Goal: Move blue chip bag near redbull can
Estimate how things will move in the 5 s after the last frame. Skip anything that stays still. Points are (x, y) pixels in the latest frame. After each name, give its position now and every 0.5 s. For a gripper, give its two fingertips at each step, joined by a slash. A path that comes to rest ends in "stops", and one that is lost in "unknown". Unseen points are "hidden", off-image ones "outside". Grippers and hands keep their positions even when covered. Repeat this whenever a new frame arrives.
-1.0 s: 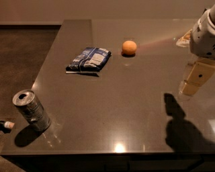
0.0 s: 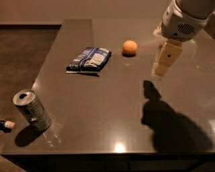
blue chip bag: (89, 61) (89, 61) (89, 61) (89, 61) (89, 61) (89, 61) (89, 61) (89, 61) (92, 63) (88, 73) (81, 80)
robot gripper: (155, 79)/(154, 34) (126, 72)/(132, 33) (98, 66)/(109, 33) (82, 67)/(104, 40) (77, 71)/(102, 48) (77, 75)/(99, 55) (84, 74)/(97, 60) (91, 71)/(96, 63) (95, 70)/(98, 63) (93, 77)/(95, 69) (88, 83)/(89, 75)

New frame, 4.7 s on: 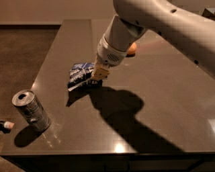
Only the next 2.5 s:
blue chip bag: (86, 76) (79, 82) (71, 88) (69, 95) (68, 102) (67, 106)
robot gripper: (92, 79)/(94, 72) (86, 85)/(87, 76) (80, 90)/(81, 81) (80, 98)/(78, 83) (80, 106)/(75, 85) (80, 112)/(73, 86)

